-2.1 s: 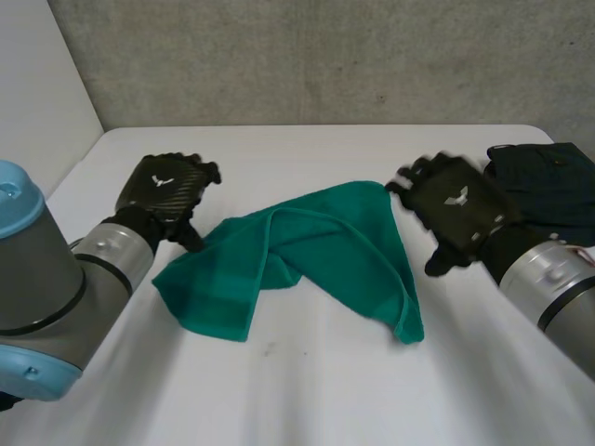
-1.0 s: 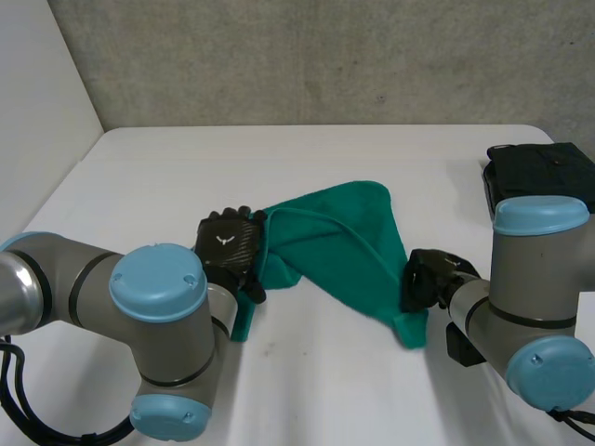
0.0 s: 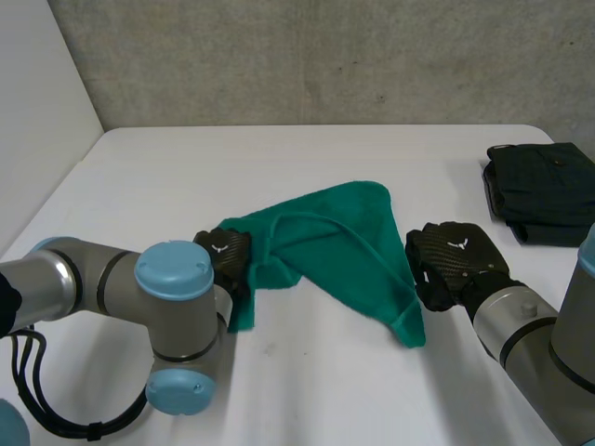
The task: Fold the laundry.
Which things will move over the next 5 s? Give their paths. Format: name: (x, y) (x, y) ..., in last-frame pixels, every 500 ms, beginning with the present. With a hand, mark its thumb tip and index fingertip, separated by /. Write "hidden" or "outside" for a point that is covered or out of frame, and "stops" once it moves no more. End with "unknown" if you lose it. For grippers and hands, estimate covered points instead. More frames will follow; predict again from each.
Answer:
green towel: (299, 259) (300, 257) (289, 270) (278, 262) (286, 266) (298, 280) stops
left robot hand: (242, 295)/(247, 251) (220, 248)/(225, 211) (198, 257)/(206, 219) (170, 235)/(175, 197) (151, 214)/(157, 179) (160, 224)/(167, 194) (162, 226)/(168, 199) (161, 230)/(166, 205) stops
right robot hand: (430, 306)/(418, 282) (417, 316)/(399, 231) (392, 332)/(382, 269) (405, 304)/(398, 272) (459, 240)/(428, 197) (458, 310)/(419, 241) (432, 376)/(401, 299) (428, 352)/(402, 289) (426, 344)/(401, 283) (423, 355)/(398, 286) (379, 354)/(361, 291)

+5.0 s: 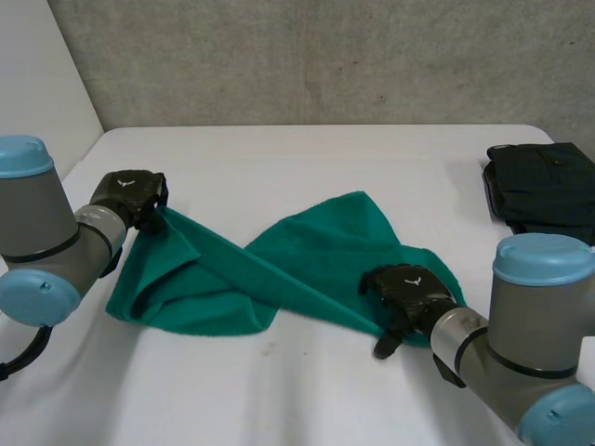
green towel: (297, 278) (288, 271) (290, 260) (292, 278) (293, 279) (304, 243) (322, 184) (309, 153) (308, 189) (311, 228) (310, 220)
left robot hand: (160, 228)/(165, 203) (158, 225)/(163, 201) (169, 221)/(178, 190) (191, 235)/(201, 209) (190, 238)/(200, 213) (187, 196)/(197, 168) (183, 119)/(193, 86) (182, 150)/(193, 119) (187, 230)/(198, 183) (187, 296)/(199, 234) (166, 278)/(176, 233)
right robot hand: (379, 354)/(361, 291) (398, 295)/(385, 269) (487, 249)/(439, 199) (435, 300)/(412, 242) (430, 314)/(416, 262) (442, 231)/(429, 194) (459, 101)/(446, 65) (435, 154)/(421, 119) (435, 224)/(421, 191) (442, 274)/(429, 243) (447, 272)/(434, 239)

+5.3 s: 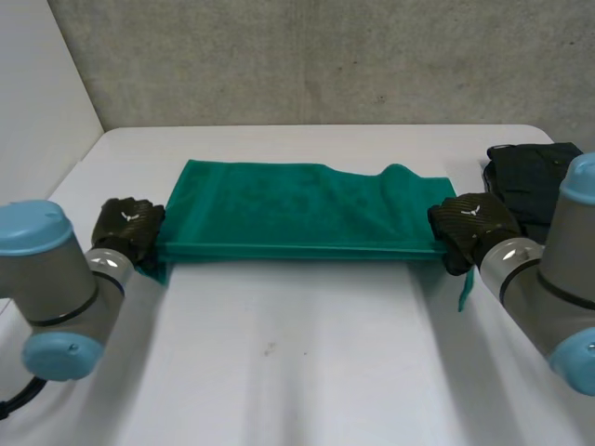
green towel: (309, 216) (316, 249) (324, 261) (330, 250) (330, 251) (349, 251) (430, 277) (366, 275) (354, 273) (342, 271) (332, 277)
left robot hand: (153, 267)/(162, 232) (172, 256)/(180, 229) (196, 230)/(205, 205) (214, 215)/(227, 173) (213, 247)/(226, 175) (215, 264)/(227, 178) (209, 258)/(223, 172) (210, 257)/(224, 171) (225, 253)/(242, 163) (241, 248)/(260, 156) (268, 287)/(288, 201)
right robot hand: (451, 270)/(436, 237) (476, 267)/(458, 240) (484, 243)/(467, 218) (481, 227)/(467, 197) (497, 273)/(483, 235) (537, 277)/(521, 242) (586, 228)/(571, 186) (275, 297)/(251, 271) (316, 285)/(288, 251) (356, 272)/(325, 232) (356, 296)/(335, 239)

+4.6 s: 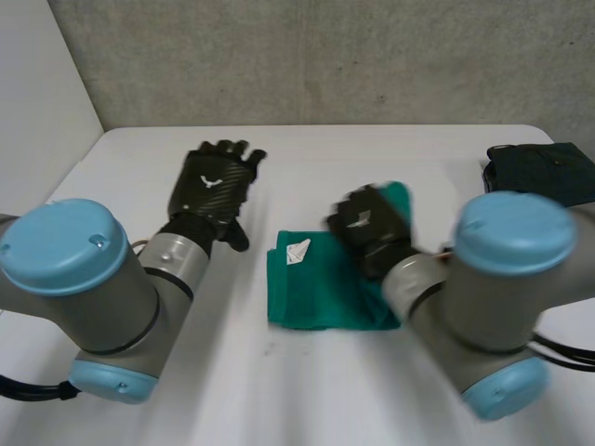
green towel: (339, 270) (331, 279) (325, 285) (324, 282) (324, 282) (322, 274) (311, 256) (311, 256) (311, 256) (311, 252) (329, 245)
left robot hand: (244, 247)/(263, 154) (274, 297)/(294, 213) (288, 321)/(310, 241) (289, 236)/(337, 136) (294, 263)/(350, 160) (294, 266)/(349, 164) (291, 260)/(341, 160) (289, 263)/(337, 165) (289, 268)/(337, 172) stops
right robot hand: (364, 269)/(333, 228) (354, 303)/(335, 242) (353, 325)/(338, 253) (377, 308)/(352, 219) (349, 346)/(322, 269) (341, 325)/(313, 252) (330, 290)/(307, 235) (331, 299)/(305, 243) (332, 309)/(304, 247) (328, 296)/(301, 231) (350, 268)/(326, 212)

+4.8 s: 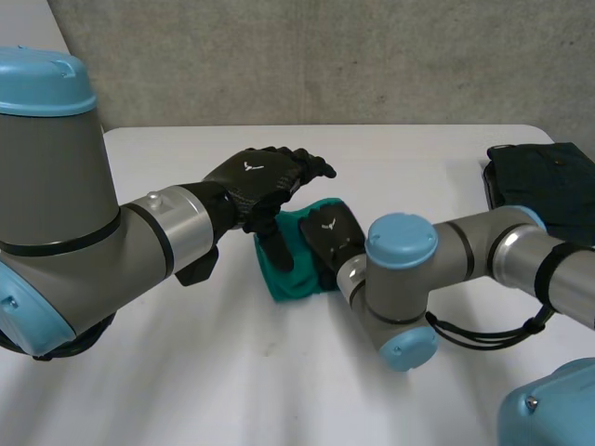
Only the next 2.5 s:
green towel: (313, 248) (353, 240) (352, 243) (352, 242) (436, 166) (520, 91)
right robot hand: (327, 285)/(302, 224) (384, 242)/(363, 193) (386, 282)/(360, 216) (384, 273)/(357, 224) (464, 195)/(442, 147) (544, 116)/(528, 69)

